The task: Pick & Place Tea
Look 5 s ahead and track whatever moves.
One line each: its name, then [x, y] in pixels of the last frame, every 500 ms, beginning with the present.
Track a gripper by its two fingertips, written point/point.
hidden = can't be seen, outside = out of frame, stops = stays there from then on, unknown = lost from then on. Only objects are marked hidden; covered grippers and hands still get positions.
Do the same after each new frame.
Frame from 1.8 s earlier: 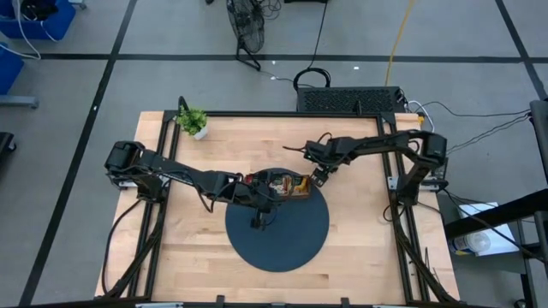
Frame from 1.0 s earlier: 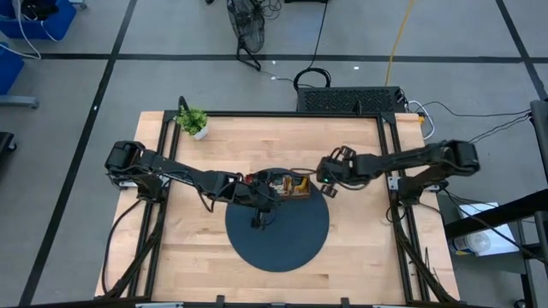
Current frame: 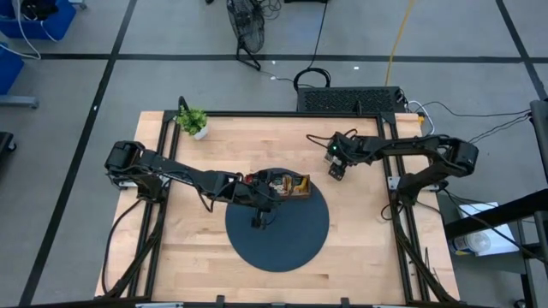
robot's left gripper: [282, 201]/[281, 203] [282, 200]/[282, 202] [282, 193]/[282, 195] [289, 180]/[291, 184] [288, 172]/[292, 182] [288, 170]/[292, 179] [292, 179]/[292, 180] [272, 187]/[272, 188] [277, 189]/[277, 189] stops
robot's right gripper: [336, 169]/[345, 157] [336, 172]/[342, 164] [334, 167]/[335, 166] [302, 177]/[302, 176] [293, 181]/[294, 180] [292, 182]/[292, 181] [291, 182]/[292, 181] [291, 190]/[294, 181] stops

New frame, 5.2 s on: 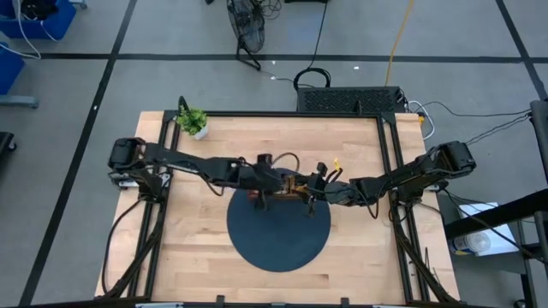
robot's left gripper: [280, 184]/[279, 188] [238, 179]/[237, 184] [212, 183]/[210, 187] [209, 189]/[207, 193] stops
robot's right gripper: [290, 189]/[293, 181] [323, 184]/[325, 176] [342, 188]/[342, 180] [348, 198]/[346, 190] stops

